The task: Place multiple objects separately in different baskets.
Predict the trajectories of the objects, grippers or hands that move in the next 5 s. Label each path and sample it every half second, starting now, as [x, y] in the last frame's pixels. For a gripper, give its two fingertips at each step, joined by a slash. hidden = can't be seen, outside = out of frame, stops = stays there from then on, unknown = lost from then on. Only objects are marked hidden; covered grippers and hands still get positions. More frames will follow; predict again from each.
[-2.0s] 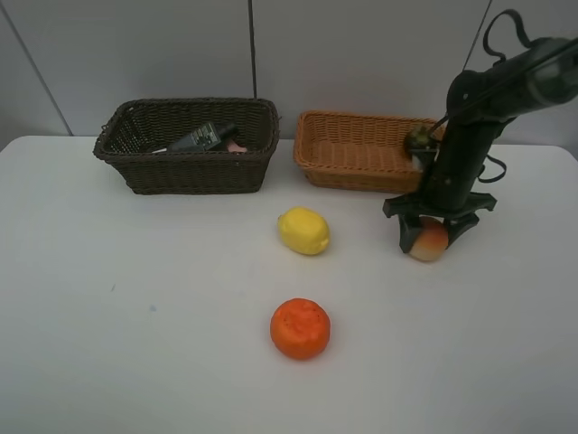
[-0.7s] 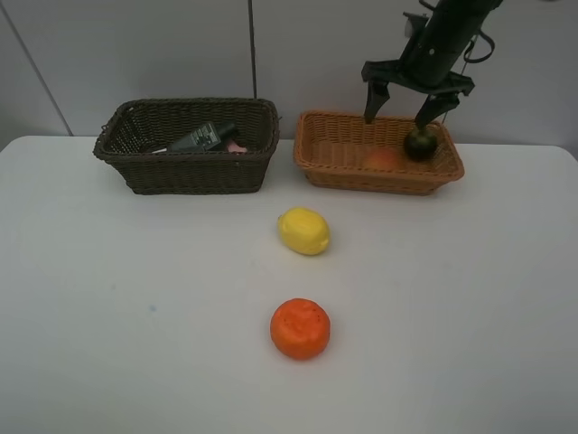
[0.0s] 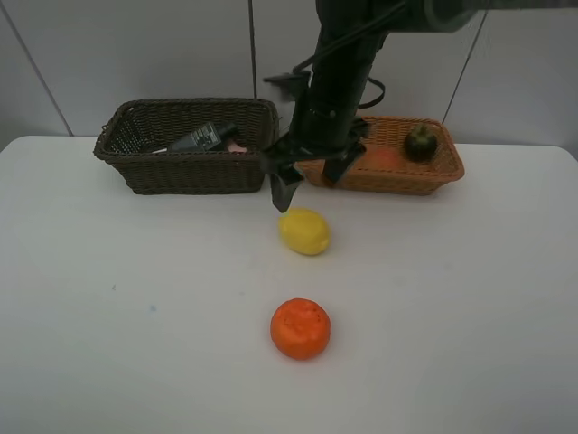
yellow lemon: [303, 231] [303, 231] [303, 231] [306, 231] [325, 209] [359, 152] [362, 128] [334, 144] [334, 144] [334, 144] hidden
black robot gripper: [282, 212]/[328, 184] [289, 237]/[331, 210] [287, 246]/[326, 218] [292, 259]/[326, 233] [310, 230]/[338, 210] [341, 165]/[375, 152] [361, 127]/[403, 120] [364, 147]/[414, 146] [366, 205]/[421, 204] [318, 315]/[377, 285] [281, 339]/[338, 295]

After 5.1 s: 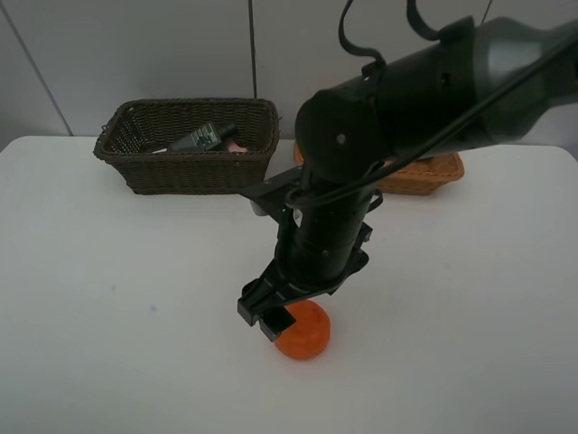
orange: [300, 328] [300, 328] [300, 328] [299, 329] [295, 334] [290, 340] [289, 330] [300, 284] [375, 120] [390, 135] [387, 137]
black robot gripper: [276, 339]/[332, 294] [276, 349]/[334, 302] [281, 362]/[338, 314] [276, 369]/[333, 322] [273, 373]/[329, 327] [274, 378]/[323, 336] [278, 366]/[318, 328] [290, 319]/[325, 286] [354, 132]/[399, 124] [381, 137]/[422, 137] [457, 132]/[504, 133]

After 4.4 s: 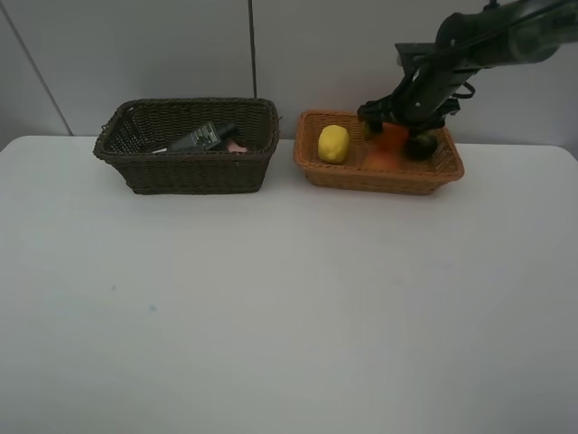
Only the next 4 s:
black robot gripper: [372, 137]/[412, 137] [448, 132]/[494, 133] [524, 128]/[576, 129] outside outside outside outside outside outside

